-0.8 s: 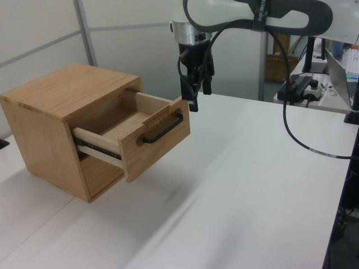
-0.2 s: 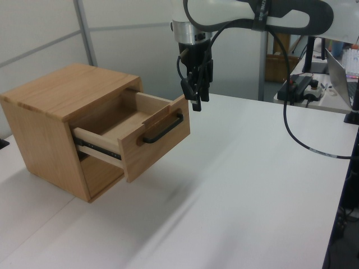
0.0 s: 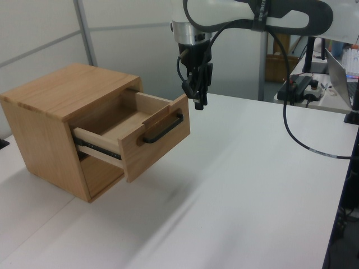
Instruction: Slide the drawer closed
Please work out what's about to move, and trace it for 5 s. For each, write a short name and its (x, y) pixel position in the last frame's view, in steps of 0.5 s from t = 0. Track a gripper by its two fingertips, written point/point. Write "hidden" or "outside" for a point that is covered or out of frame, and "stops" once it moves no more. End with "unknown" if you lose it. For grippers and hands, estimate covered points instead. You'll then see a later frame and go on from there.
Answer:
wooden drawer with black handle: (134, 129) (134, 129) (133, 129) (128, 127) (111, 121) (95, 116) (91, 114) stops
gripper: (203, 104)/(199, 109) (201, 117)/(200, 117) (179, 131)/(179, 131) (164, 134)/(164, 134) (140, 129)/(140, 129) (122, 122)/(121, 122) (118, 120)/(118, 121) (125, 119)/(125, 119) (146, 114)/(146, 114) (173, 107)/(173, 107) (193, 98)/(185, 105)

